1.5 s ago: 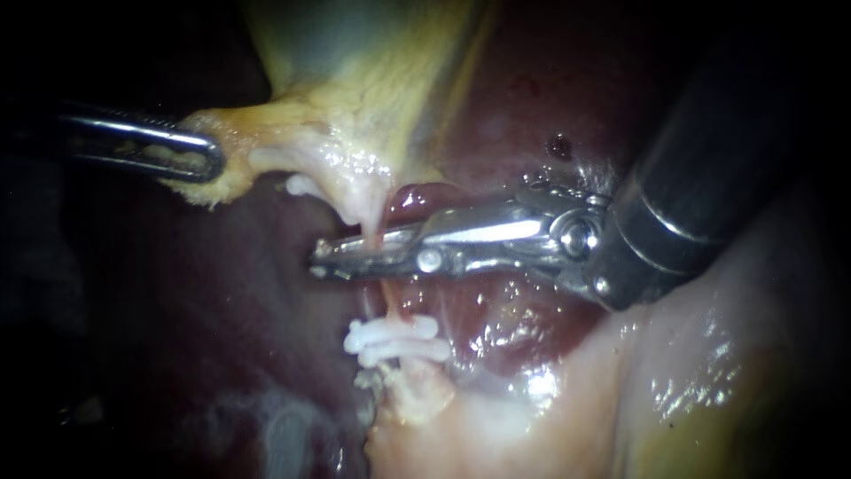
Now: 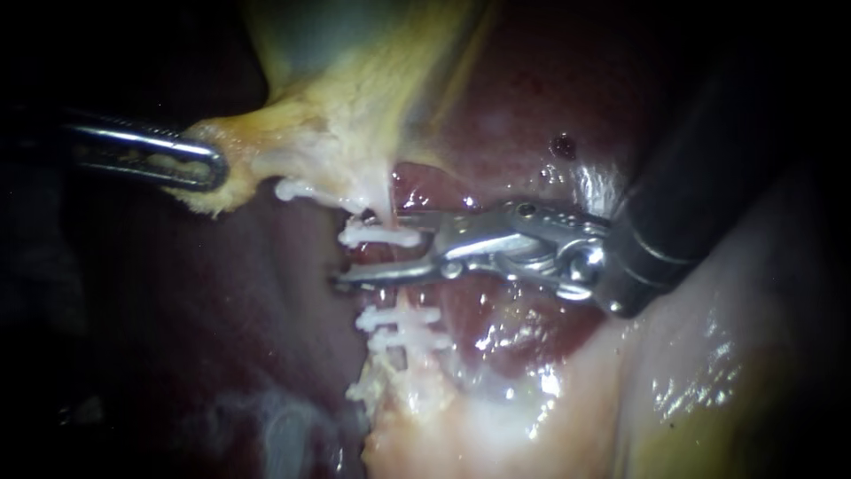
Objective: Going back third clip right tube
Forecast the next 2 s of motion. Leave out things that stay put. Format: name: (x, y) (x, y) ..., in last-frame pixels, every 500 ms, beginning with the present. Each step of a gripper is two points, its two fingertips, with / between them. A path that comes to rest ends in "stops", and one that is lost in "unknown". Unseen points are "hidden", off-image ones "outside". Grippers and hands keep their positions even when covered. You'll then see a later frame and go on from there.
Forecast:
left gripper: (223, 162)/(217, 186) (225, 164)/(218, 188) (225, 164)/(218, 188) (225, 164)/(218, 188) (250, 169)/(243, 193)
right gripper: (354, 221)/(334, 279) (382, 213)/(367, 279) (455, 226)/(452, 306) (500, 228)/(505, 310) (509, 229)/(514, 314)

